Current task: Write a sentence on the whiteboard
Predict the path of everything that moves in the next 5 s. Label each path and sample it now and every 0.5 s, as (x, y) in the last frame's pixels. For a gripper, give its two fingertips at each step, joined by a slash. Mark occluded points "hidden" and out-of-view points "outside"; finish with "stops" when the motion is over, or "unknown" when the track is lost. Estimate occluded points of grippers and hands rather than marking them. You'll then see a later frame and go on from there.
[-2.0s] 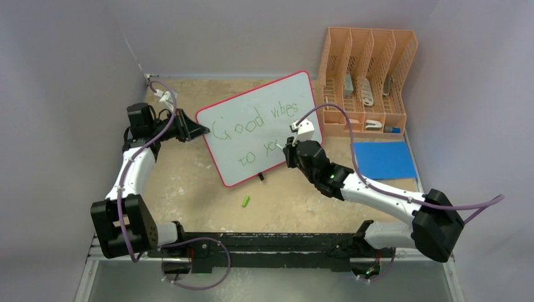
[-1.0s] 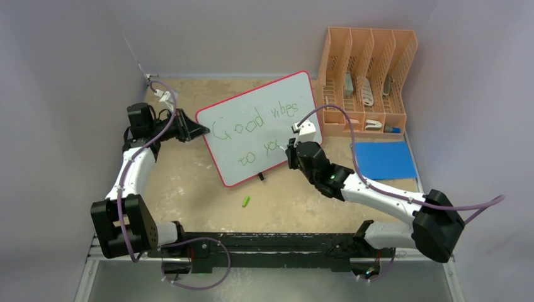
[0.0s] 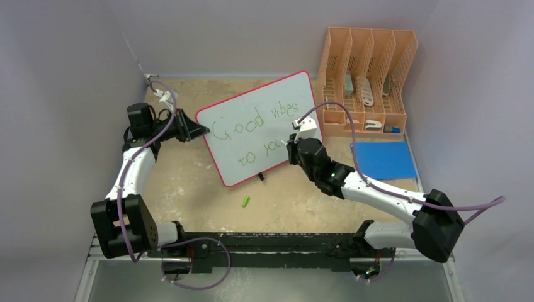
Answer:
white marker: (290, 148) (290, 147) (290, 147) (291, 150) (292, 153) (295, 149) (297, 146) (299, 145) (302, 142) (306, 141) (306, 140)
robot's left gripper: (207, 129)/(208, 129) (207, 129)/(208, 129) (207, 129)/(208, 129) (207, 129)/(208, 129) (207, 129)/(208, 129) (207, 129)/(208, 129) (205, 128)/(208, 129) (198, 127)/(207, 127) (180, 126)/(196, 123) (176, 127)/(198, 125) (200, 152)/(216, 154)
robot's right gripper: (288, 144)/(290, 143) (288, 143)/(290, 142) (288, 143)/(290, 142) (289, 145)/(291, 145) (290, 149)/(292, 148) (292, 146)/(294, 146) (296, 141)/(298, 141) (298, 141)/(300, 140) (301, 139)/(303, 138) (306, 137)/(308, 136) (307, 137)/(309, 137)

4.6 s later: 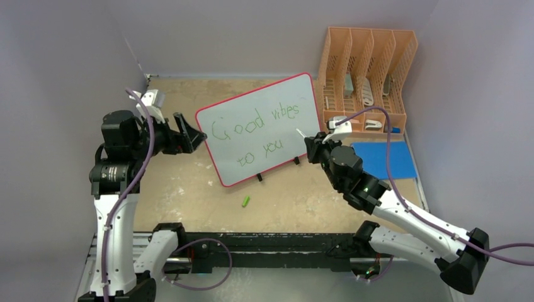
white marker: (307, 140) (306, 140) (305, 142) (306, 142) (307, 140) (306, 141) (306, 141) (306, 141) (304, 140) (297, 136) (287, 135)
green marker cap: (245, 201) (245, 201) (245, 201) (245, 201) hidden (245, 201) (246, 201) (247, 201) (250, 182) (244, 144) (245, 130)
robot's left gripper: (184, 133)/(205, 134) (204, 156)/(218, 158) (236, 166)/(253, 173) (248, 194)/(266, 202) (235, 214)/(252, 220) (243, 196)/(252, 198) (244, 200)/(250, 201) (247, 200)/(250, 201) (254, 178)/(255, 178) (244, 138)/(245, 138) (246, 125)/(246, 124)
robot's right gripper: (307, 137)/(309, 136) (306, 137)/(309, 137) (305, 138)/(307, 138) (306, 138)/(308, 137) (307, 137)/(309, 137) (306, 138)/(308, 138) (306, 138)/(308, 138) (306, 138)/(308, 138) (304, 137)/(307, 136) (298, 135)/(300, 134) (292, 132)/(293, 131)

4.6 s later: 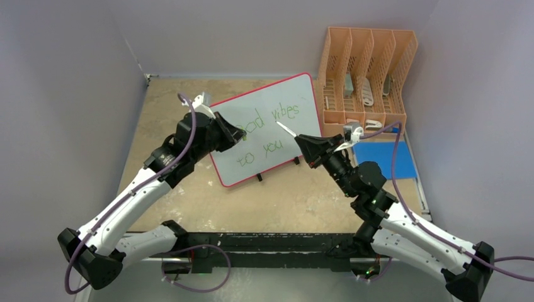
white marker: (295, 135) (285, 135) (278, 135) (276, 135) stops
green marker cap: (243, 134) (246, 128) (249, 123) (249, 121) (249, 119) stops
robot's left gripper: (243, 132)/(244, 132) (247, 125)/(247, 124) (246, 118)/(246, 117) (245, 117)/(246, 116) (247, 114)/(247, 113) (248, 116)/(248, 115) (249, 117)/(249, 115) (248, 117)/(248, 116) (248, 117)/(248, 115) (251, 117)/(251, 116) (253, 119)/(253, 118)
robot's right gripper: (297, 135)/(299, 134) (288, 133)/(290, 132) (276, 139)/(278, 138) (277, 138)/(278, 137) stops

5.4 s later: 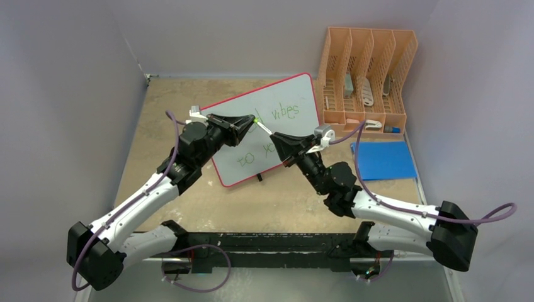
white marker: (272, 134) (270, 128) (272, 125) (274, 127) (276, 144) (276, 172) (278, 191) (277, 194) stops
green marker cap: (255, 118) (254, 112) (254, 109) (257, 112) (259, 133) (259, 167) (261, 191) stops
robot's left gripper: (253, 118)/(253, 117) (256, 114)/(256, 113) (260, 108)/(260, 107) (272, 133)/(272, 125) (248, 146)/(257, 135) (214, 148)/(232, 141) (201, 149)/(225, 144) (181, 152)/(207, 147) (172, 156)/(201, 152) (156, 159)/(184, 154) (148, 163)/(176, 158)
robot's right gripper: (272, 134)/(274, 132) (269, 126)/(271, 125) (272, 122)/(273, 121) (276, 126)/(277, 125) (282, 139)/(284, 138) (274, 176)/(275, 175) (276, 189)/(277, 189) (277, 186)/(284, 185) (287, 162)/(304, 163) (321, 121)/(343, 130) (347, 114)/(369, 128)

